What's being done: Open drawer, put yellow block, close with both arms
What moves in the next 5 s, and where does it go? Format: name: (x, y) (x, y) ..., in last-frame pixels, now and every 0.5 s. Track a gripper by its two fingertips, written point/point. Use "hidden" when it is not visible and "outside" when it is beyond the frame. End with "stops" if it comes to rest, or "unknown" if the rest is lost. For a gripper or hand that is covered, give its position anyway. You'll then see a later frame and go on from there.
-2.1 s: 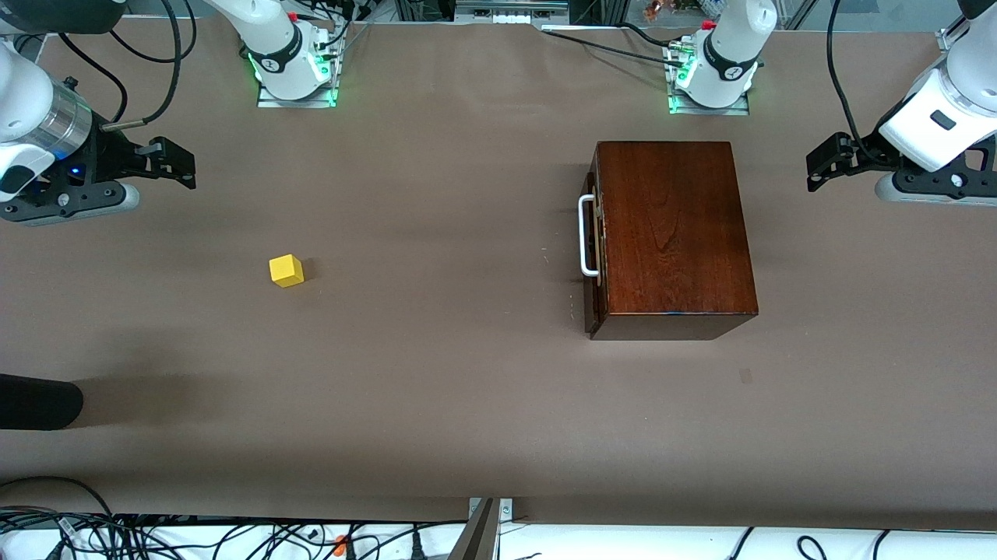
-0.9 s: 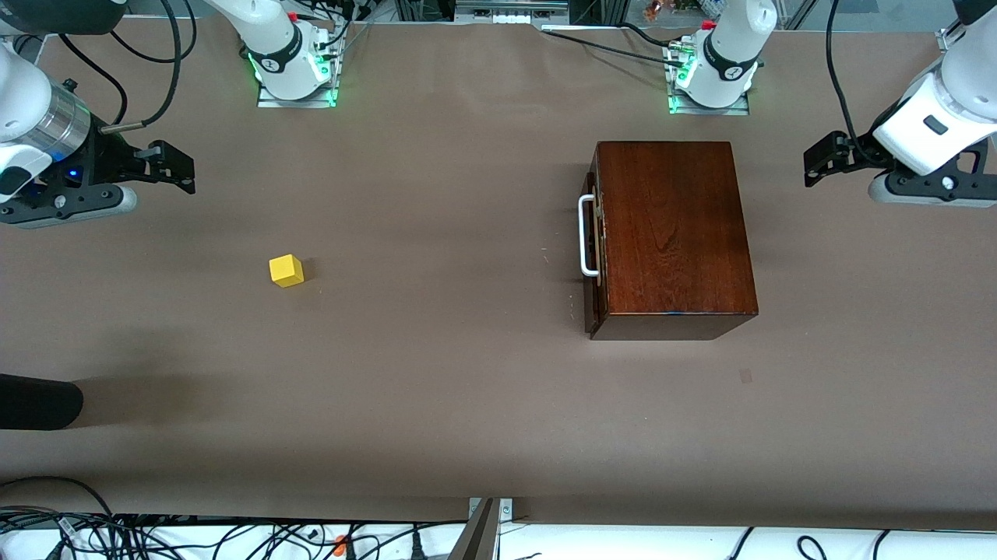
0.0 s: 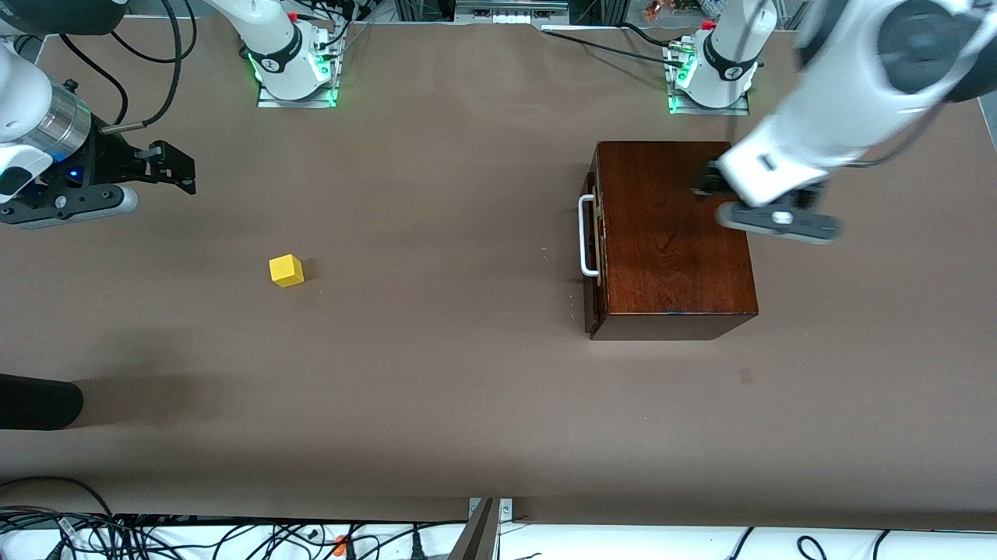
wooden drawer with white handle: (657, 236) (657, 236) (657, 236) (657, 236) (657, 236) (657, 236) (652, 236) (624, 236) (610, 236) stops
robot's left gripper: (701, 197)/(760, 208) (573, 219)/(626, 223) (548, 223)/(597, 226) (548, 223)/(593, 227) (546, 230)/(589, 233) (540, 228)/(582, 231) (536, 229)/(578, 231) (507, 227)/(549, 230) (495, 228)/(537, 231) (489, 229)/(533, 232) (536, 201)/(588, 207)
robot's right gripper: (127, 200)/(191, 189) (130, 200)/(193, 189) (132, 200)/(195, 190) (137, 200)/(200, 189) (139, 200)/(202, 188) (138, 200)/(202, 189) (138, 200)/(202, 189) (138, 200)/(202, 189) (140, 200)/(203, 188) (142, 201)/(205, 189) (195, 255)/(246, 237)

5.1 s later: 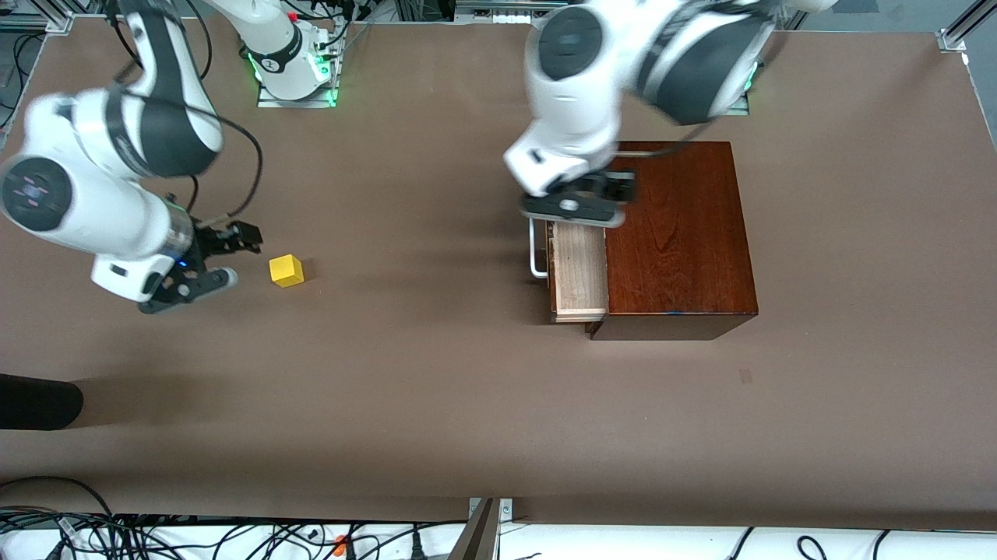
yellow block: (287, 271) (287, 271) (287, 271) (287, 271) (287, 274) hidden (482, 220) (556, 197) (572, 192) (573, 206) (572, 213)
robot's left gripper: (555, 200)/(609, 206) (678, 224)/(740, 233) (787, 210)/(855, 214) (816, 181)/(883, 181) (807, 185)/(873, 187) (813, 191)/(877, 193) stops
robot's right gripper: (204, 265)/(253, 247) (241, 292)/(283, 277) (261, 285)/(300, 273) (272, 278)/(297, 270) (275, 286)/(296, 274) (343, 277)/(363, 255) (482, 229)/(492, 205) (559, 209)/(563, 184) (576, 206)/(576, 183) (575, 222)/(573, 201) (573, 225)/(571, 204)

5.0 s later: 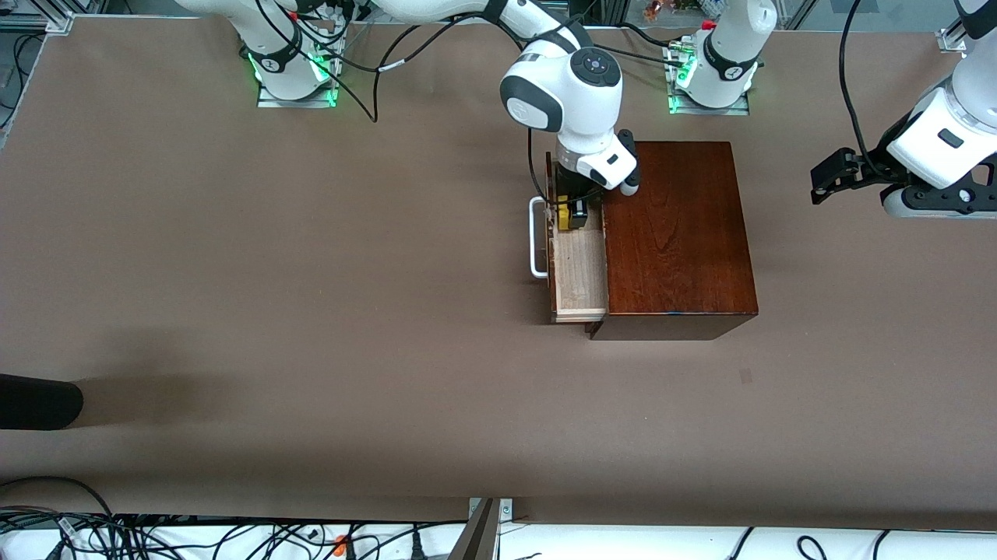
wooden drawer with white handle: (608, 236) (608, 236) (608, 236) (608, 236) (608, 236) (608, 236) (608, 236) (608, 236) (608, 236) (614, 236) (628, 236)
robot's left gripper: (816, 198)/(880, 199) (814, 196)/(878, 198) (813, 196)/(877, 198) (812, 196)/(876, 198) (735, 191)/(794, 209) (618, 178)/(649, 222) (518, 186)/(522, 232) (503, 198)/(497, 240) (517, 209)/(511, 249) (533, 208)/(527, 249) (555, 213)/(552, 255)
robot's right gripper: (573, 226)/(571, 204) (579, 224)/(578, 186) (483, 222)/(500, 176) (318, 251)/(365, 204) (180, 237)/(238, 206) (144, 207)/(204, 189) (137, 205)/(199, 194) (130, 205)/(193, 194) (123, 207)/(187, 198) stops

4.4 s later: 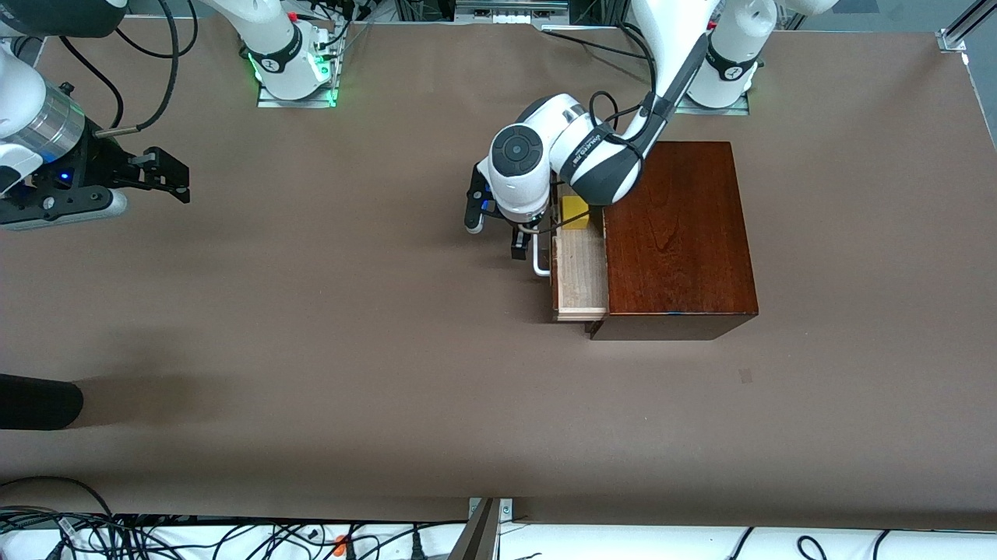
wooden drawer with white handle: (611, 236) (625, 236) (639, 236) (651, 236) stops
robot's left gripper: (529, 209)/(523, 250) (552, 211)/(548, 253) (562, 215)/(558, 257) (569, 215)/(566, 258) (573, 214)/(571, 257) (575, 208)/(573, 252) (596, 155)/(606, 205) (668, 183)/(709, 221) (759, 197)/(818, 220) (818, 207)/(883, 217) (816, 200)/(880, 204)

